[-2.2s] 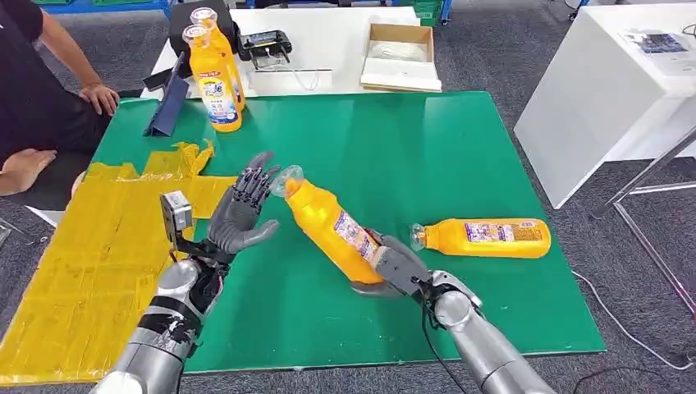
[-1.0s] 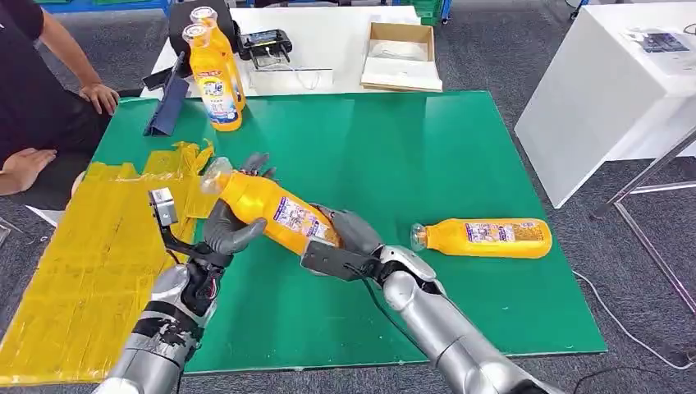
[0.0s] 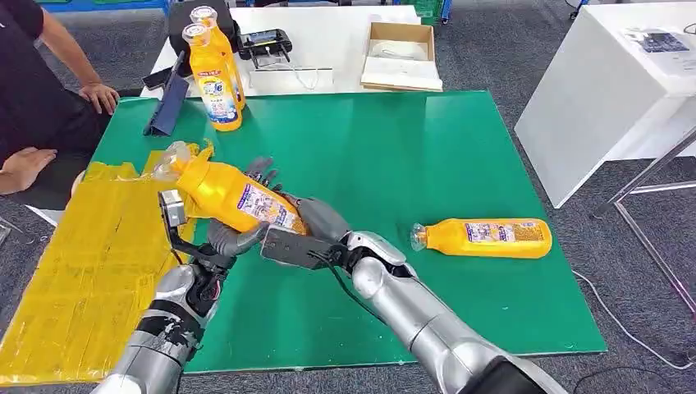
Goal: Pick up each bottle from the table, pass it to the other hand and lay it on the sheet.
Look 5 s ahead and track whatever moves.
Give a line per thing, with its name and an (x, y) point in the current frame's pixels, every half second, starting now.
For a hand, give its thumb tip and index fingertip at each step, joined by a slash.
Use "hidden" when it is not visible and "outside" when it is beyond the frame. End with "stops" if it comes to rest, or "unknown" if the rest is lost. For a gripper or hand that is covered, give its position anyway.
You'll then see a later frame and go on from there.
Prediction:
orange detergent bottle: (234, 199) (232, 200) (243, 199) (236, 194) (205, 198) (206, 209) (203, 216) (190, 223) (177, 230) (120, 225) (57, 205)
orange detergent bottle: (484, 237) (484, 237) (484, 237) (484, 237) (484, 237) (484, 237) (484, 238) (487, 242) (489, 246) (495, 255) (391, 232)
left robot hand: (266, 225)/(271, 160) (268, 226)/(269, 178) (274, 225)/(266, 180) (260, 217)/(243, 177) (231, 215)/(216, 174) (232, 224)/(216, 178) (226, 226)/(219, 179) (219, 231)/(219, 171) (212, 235)/(219, 162) (204, 235)/(222, 158) (235, 223)/(245, 155)
right robot hand: (278, 239)/(276, 192) (279, 239)/(276, 193) (304, 239)/(303, 194) (371, 239)/(372, 185) (450, 249)/(453, 178) (486, 261)/(485, 194) (488, 259)/(486, 198) (496, 267)/(490, 209) (505, 275)/(494, 220) (512, 282)/(500, 233) (411, 263)/(406, 212)
human hand on the left: (55, 150)/(57, 155) (50, 148)/(57, 153) (48, 146)/(57, 152) (57, 149)/(59, 153) (58, 149)/(60, 154) (57, 148)/(62, 154) (63, 144)/(76, 159) (114, 159)/(136, 188) (166, 174)/(197, 216) (163, 204)/(160, 236) outside

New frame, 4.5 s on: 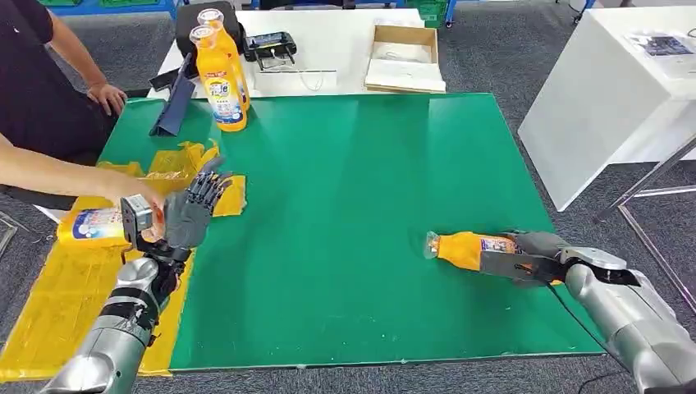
orange detergent bottle: (120, 225) (57, 205) (23, 183) (98, 150) (173, 118) (219, 98) stops
orange detergent bottle: (495, 255) (391, 232) (303, 213) (273, 209) (244, 206) (231, 204) (241, 206) (231, 205) (222, 195) (236, 207) (219, 212)
left robot hand: (204, 235)/(222, 158) (235, 223)/(245, 155) (259, 214)/(263, 153) (258, 218)/(258, 159) (258, 222)/(252, 164) (262, 225)/(254, 169) (274, 225)/(266, 171) (265, 212)/(244, 171) (239, 219)/(242, 168) (252, 225)/(261, 187) (239, 230)/(246, 194)
right robot hand: (512, 282)/(500, 233) (411, 263)/(406, 212) (325, 248)/(326, 194) (302, 246)/(301, 188) (278, 245)/(276, 183) (266, 244)/(263, 179) (272, 246)/(269, 178) (274, 264)/(277, 189) (291, 230)/(301, 165) (329, 220)/(338, 161) (339, 222)/(347, 165)
human hand on the left: (163, 204)/(160, 236) outside outside outside outside (58, 57)/(106, 53) (55, 51)/(80, 52) (38, 178)/(92, 159) (74, 162)/(97, 156) stops

